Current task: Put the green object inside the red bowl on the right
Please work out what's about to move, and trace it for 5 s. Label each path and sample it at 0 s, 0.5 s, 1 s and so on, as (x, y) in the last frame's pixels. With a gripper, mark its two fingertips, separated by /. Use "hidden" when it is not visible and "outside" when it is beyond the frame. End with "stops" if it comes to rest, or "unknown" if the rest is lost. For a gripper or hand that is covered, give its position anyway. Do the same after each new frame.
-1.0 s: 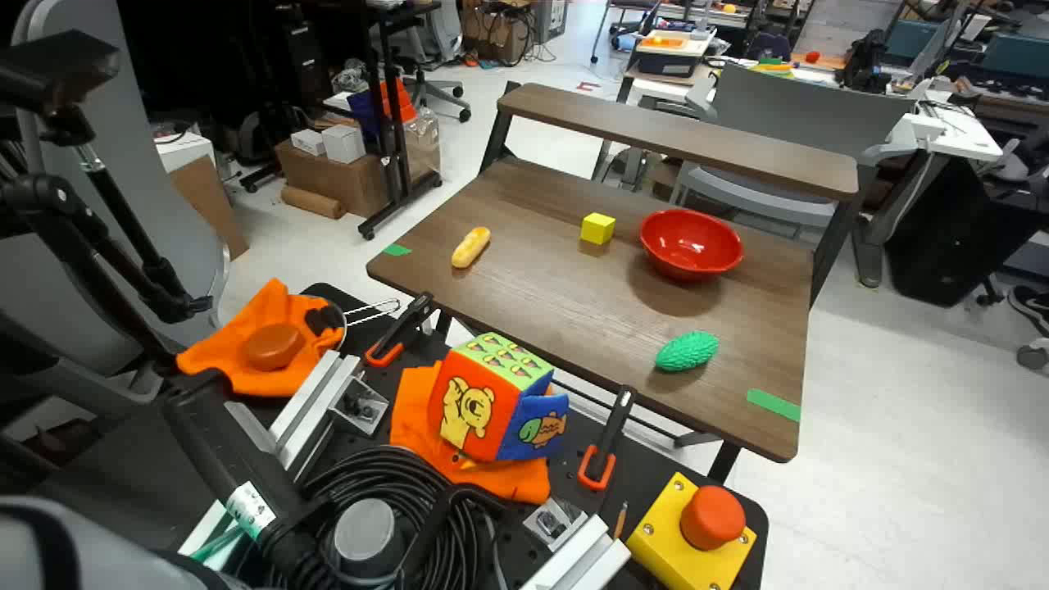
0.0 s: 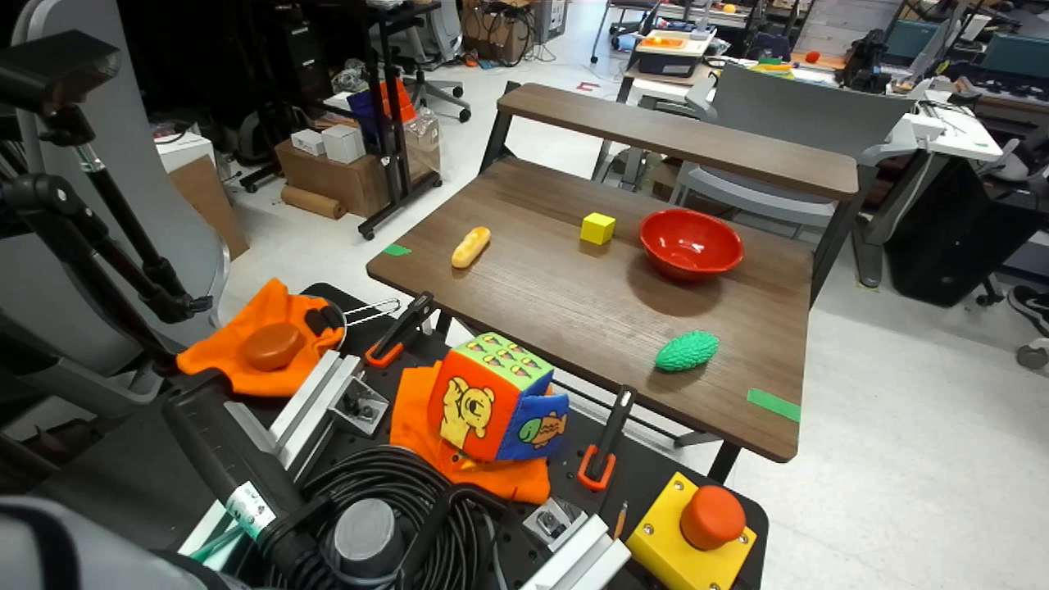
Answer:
green toy bitter gourd: (687, 351) (687, 351) (687, 351) (687, 351) (687, 351) (679, 344) (670, 335) (670, 318) (703, 223) (711, 175) (704, 196)
gripper: outside outside/(517, 3) (764, 168)/(666, 133) (742, 305)/(676, 258) (726, 334)/(675, 291) (700, 345)/(652, 309) (688, 356)/(651, 329) (685, 336)/(659, 320) (719, 239)/(686, 228) (729, 184)/(695, 179) (721, 188)/(689, 185)

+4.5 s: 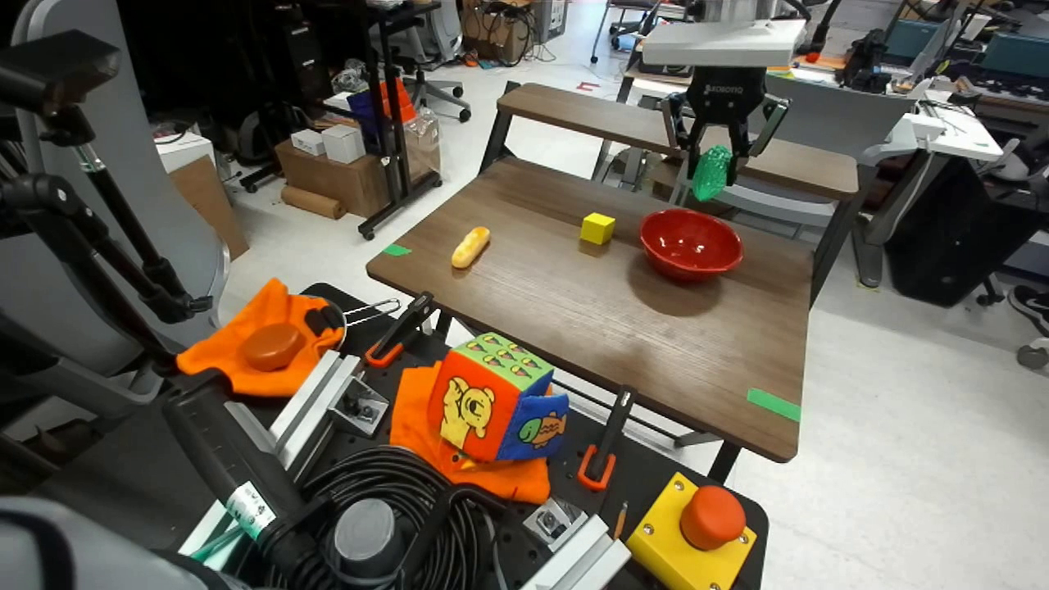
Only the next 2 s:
green toy bitter gourd: (711, 172) (704, 198) (697, 223) (696, 239) (695, 252)
gripper: (729, 183)/(695, 178) (720, 190)/(688, 187) (711, 230)/(682, 227) (702, 248)/(674, 245) (714, 243)/(664, 236)

